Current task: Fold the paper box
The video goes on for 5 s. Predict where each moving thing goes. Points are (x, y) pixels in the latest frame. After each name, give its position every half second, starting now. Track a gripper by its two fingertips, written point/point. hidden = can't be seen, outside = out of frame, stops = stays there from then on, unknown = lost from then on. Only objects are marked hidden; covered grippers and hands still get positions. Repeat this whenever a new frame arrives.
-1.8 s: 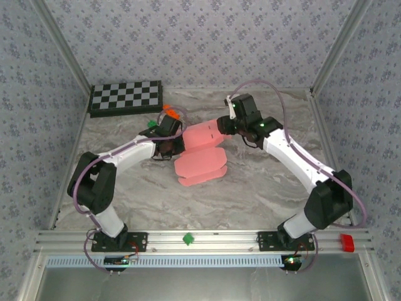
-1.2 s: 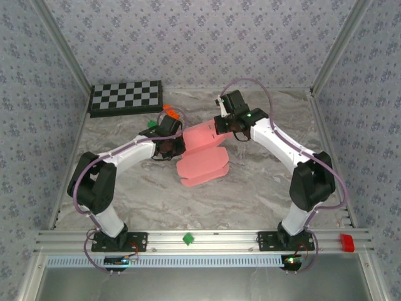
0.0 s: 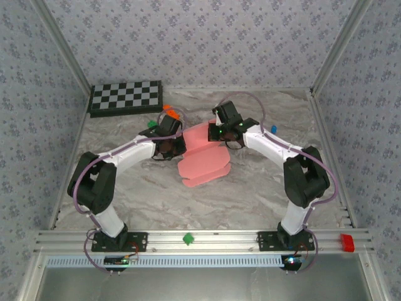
robot's right gripper: (211, 134)/(211, 134) (211, 132)/(211, 132) (223, 134)/(224, 134) (229, 137)/(229, 137) (223, 136)/(223, 136) (223, 134)/(223, 134) (229, 135)/(229, 135) (229, 139)/(229, 139) (221, 136)/(221, 136) (215, 139)/(216, 139) (221, 130)/(223, 130)

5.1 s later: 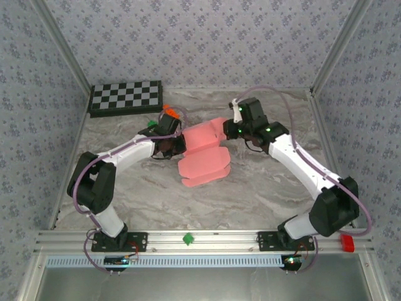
robot's right gripper: (226, 127)/(228, 126) (244, 121)/(251, 121) (235, 126)/(240, 124) (232, 125)/(237, 123) (225, 131)/(229, 129) (220, 133)/(224, 130) (215, 133)/(219, 129) stops

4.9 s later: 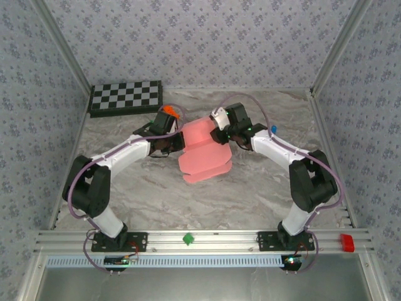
robot's right gripper: (213, 133)/(217, 130) (215, 133)/(219, 131) (217, 132)/(222, 130) (219, 132)/(223, 130) (218, 133)/(221, 131) (217, 134)/(220, 132) (219, 133)/(221, 132) (219, 134)/(222, 132) (211, 136)/(217, 133) (206, 136)/(221, 130) (220, 129)/(236, 127)

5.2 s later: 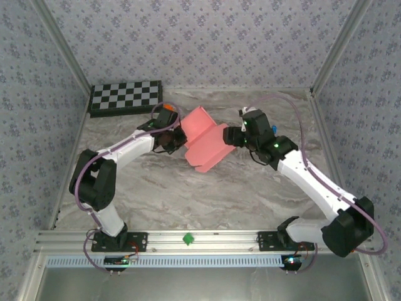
pink paper box: (207, 139) (211, 134) (211, 137) (211, 138) (212, 139) (214, 140) (217, 142) (218, 147) (217, 149) (212, 149) (208, 150)
robot's left gripper: (183, 143)/(183, 143) (187, 143)/(187, 143) (189, 149)/(189, 149) (190, 150)/(190, 149) (190, 151)/(190, 151) (191, 154)/(193, 150) (189, 159)/(198, 146) (174, 148)/(185, 139) (172, 149)/(174, 148) (178, 163)/(178, 163) (182, 168)/(182, 168)
robot's right gripper: (227, 132)/(243, 132) (233, 144)/(245, 147) (228, 147)/(237, 151) (227, 147)/(232, 150) (229, 149)/(230, 150) (230, 150)/(230, 150) (234, 147)/(234, 148) (238, 147)/(238, 147) (237, 147)/(237, 147) (230, 141)/(230, 141) (223, 135)/(224, 135)

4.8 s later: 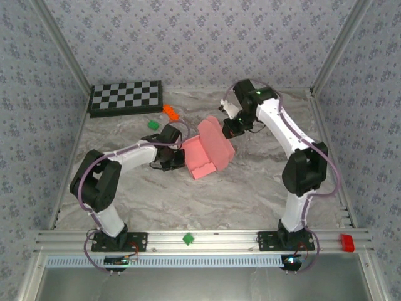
pink paper box: (209, 149) (206, 150) (207, 150) (207, 149) (208, 149) (208, 148) (204, 145) stops
robot's left gripper: (182, 165)/(182, 165) (182, 170)/(182, 170) (170, 158)/(175, 156) (173, 141)/(174, 141) (177, 148)/(177, 148) (176, 159)/(176, 159) (182, 163)/(182, 163) (172, 155)/(176, 155) (165, 137)/(173, 137) (172, 131)/(178, 132) (174, 133)/(179, 134)
robot's right gripper: (226, 137)/(226, 137) (219, 134)/(222, 132) (222, 126)/(231, 122) (244, 151)/(255, 149) (240, 175)/(247, 175) (231, 160)/(236, 160) (224, 145)/(229, 145) (221, 139)/(228, 137) (235, 152)/(245, 151) (237, 157)/(246, 157) (236, 157)/(246, 158)

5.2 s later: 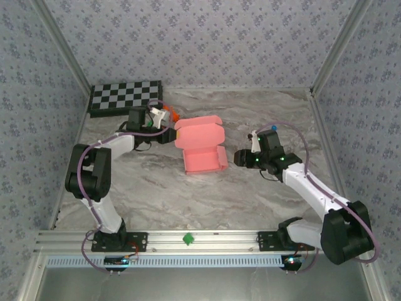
robot's left gripper: (176, 133)/(178, 134) (177, 135)/(178, 135) (179, 138)/(179, 138) (178, 141)/(178, 141) stops
robot's right gripper: (236, 158)/(246, 158) (233, 157)/(242, 159) (231, 153)/(240, 155) (227, 153)/(236, 155) (223, 157)/(232, 159) (221, 158)/(230, 161) (221, 157)/(231, 160) (227, 157)/(236, 161) (225, 161)/(232, 163) (220, 160)/(227, 162) (219, 164)/(226, 165)

